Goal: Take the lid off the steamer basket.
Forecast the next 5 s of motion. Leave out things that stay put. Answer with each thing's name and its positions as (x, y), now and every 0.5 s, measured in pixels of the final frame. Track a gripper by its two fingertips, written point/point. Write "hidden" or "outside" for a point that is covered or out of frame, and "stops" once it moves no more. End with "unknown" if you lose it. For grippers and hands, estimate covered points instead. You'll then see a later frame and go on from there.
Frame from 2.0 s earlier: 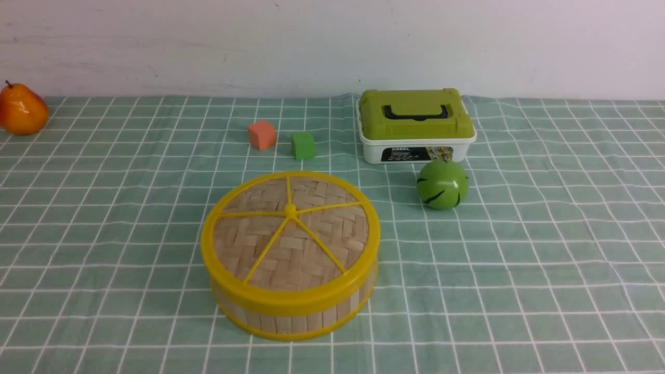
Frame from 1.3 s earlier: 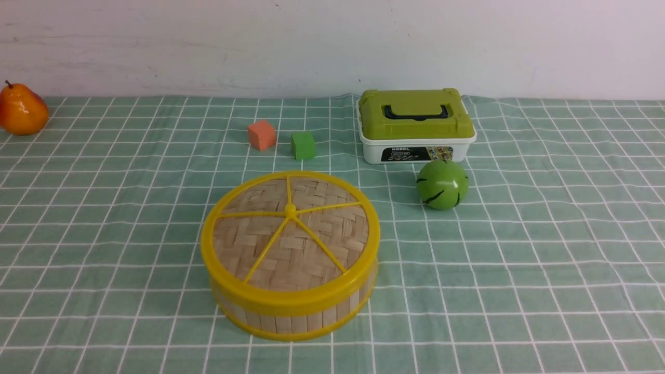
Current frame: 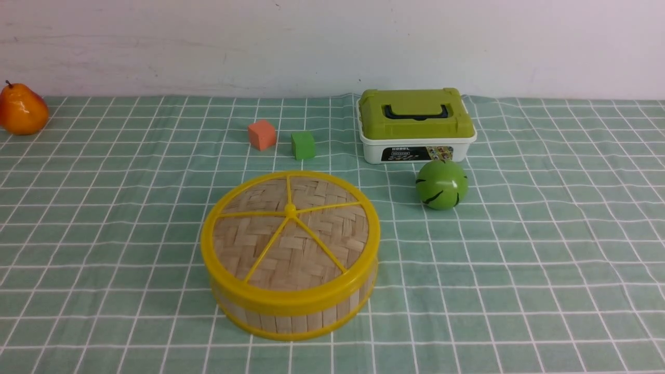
woven steamer lid with yellow rim: (291, 240) (291, 240) (291, 240) (291, 240) (291, 240) (291, 240) (291, 240) (291, 240) (295, 234) (441, 121) (554, 252)
robot's right gripper: outside outside outside outside (618, 241)/(619, 241) (398, 191)/(401, 188) (298, 200)/(318, 185) (274, 217)/(293, 201) (284, 203)/(290, 198) (422, 76)/(430, 69) (541, 217)/(549, 214)

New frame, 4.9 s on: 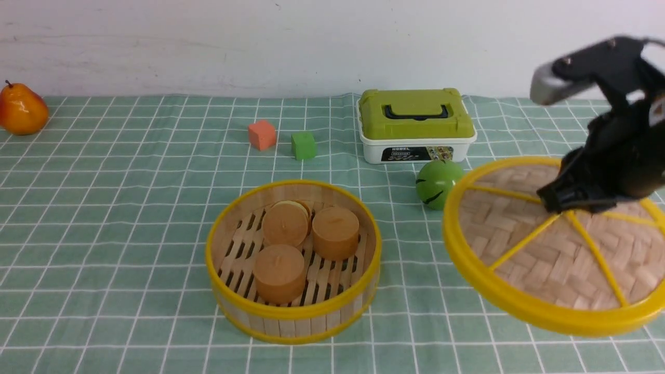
woven steamer lid with yellow rim: (566, 245) (507, 279) (503, 285) stops
robot's right gripper: (550, 198)/(559, 194) (503, 247)/(511, 244) (510, 213)/(544, 203) outside outside outside outside outside outside stops

